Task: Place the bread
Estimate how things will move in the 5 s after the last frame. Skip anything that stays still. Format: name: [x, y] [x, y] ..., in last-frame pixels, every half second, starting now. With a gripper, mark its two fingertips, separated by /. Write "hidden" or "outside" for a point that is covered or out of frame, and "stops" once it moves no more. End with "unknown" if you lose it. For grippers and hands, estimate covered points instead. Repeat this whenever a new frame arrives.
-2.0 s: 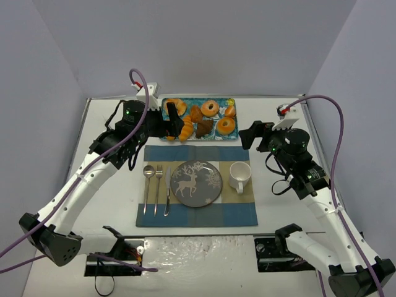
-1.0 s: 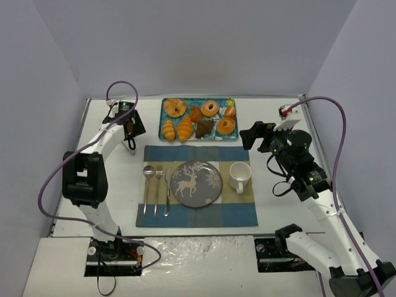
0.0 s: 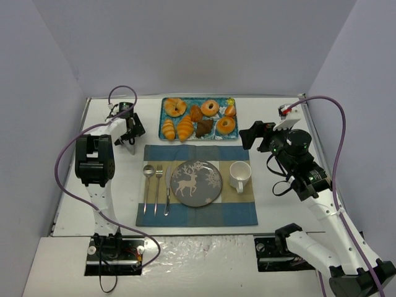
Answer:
metal tongs: [123, 131] [123, 131] [124, 131] [124, 131] hidden hidden [171, 126] [175, 127] [182, 133] stops
left gripper: [116, 143]/[140, 132] [115, 141]/[137, 131] [115, 140]/[135, 131] [120, 134]/[130, 130] [127, 121]/[137, 118] [144, 122]/[153, 121] [160, 122]/[169, 124] [171, 124]/[181, 128] [177, 131]/[188, 135] [178, 131]/[189, 135] [180, 131]/[189, 135]

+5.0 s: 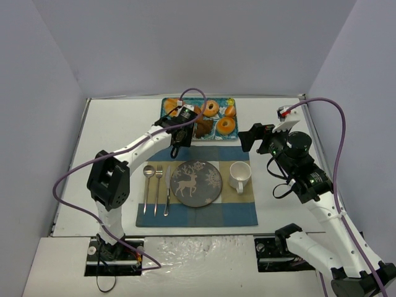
metal tongs: [184, 134] [189, 139] [186, 163] [180, 188] [183, 195] [183, 194] [181, 184] [196, 140] [207, 124] [206, 128] [204, 129]
large striped orange croissant: [189, 124] [196, 126] [197, 145] [193, 170] [199, 175] [199, 178] stops
left gripper: [180, 131]/[189, 135] [184, 137]/[193, 142] [181, 161]/[190, 167] [175, 185]/[183, 192] [181, 190]/[188, 197] [180, 187]/[189, 196] [178, 178]/[188, 187] [190, 136]/[202, 141] [201, 121]/[213, 126] [201, 125]/[212, 130] [200, 126]/[210, 131]

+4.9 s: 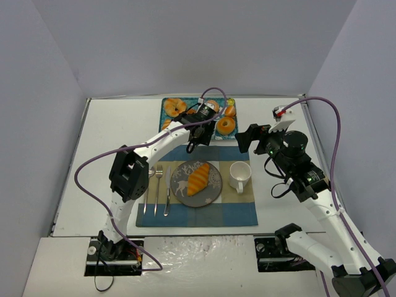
metal tongs: [205, 129] [203, 131] [199, 126] [187, 143] [175, 161] [171, 177] [172, 186] [173, 187] [173, 187] [174, 187] [172, 184]
dark brown croissant: hidden hidden [204, 119] [195, 132] [187, 145] [183, 162] [183, 170] stops
left gripper: [200, 126]/[211, 131] [199, 128]/[208, 132] [195, 124]/[203, 128] [183, 141]/[190, 146] [171, 159]/[179, 164] [168, 175]/[176, 181] [170, 183]/[177, 189] [171, 184]/[178, 190] [171, 184]/[178, 191] [170, 183]/[179, 191] [167, 178]/[178, 187]

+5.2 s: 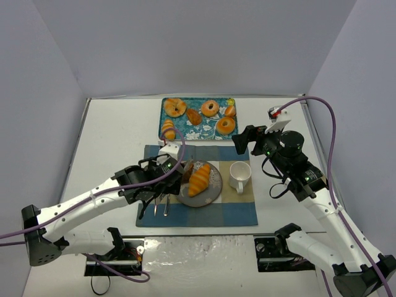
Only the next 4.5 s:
metal tongs: [171, 183] [148, 137] hidden [119, 126] [123, 137] [121, 133] [118, 122] [120, 139] [120, 139] hidden
left gripper: [166, 176]/[177, 185] [143, 131]/[155, 133] [122, 118]/[133, 115] [114, 128]/[125, 124] [116, 139]/[130, 133] [111, 138]/[131, 129] [105, 127]/[126, 117] [107, 131]/[129, 120] [124, 122]/[145, 115] [150, 112]/[170, 111]

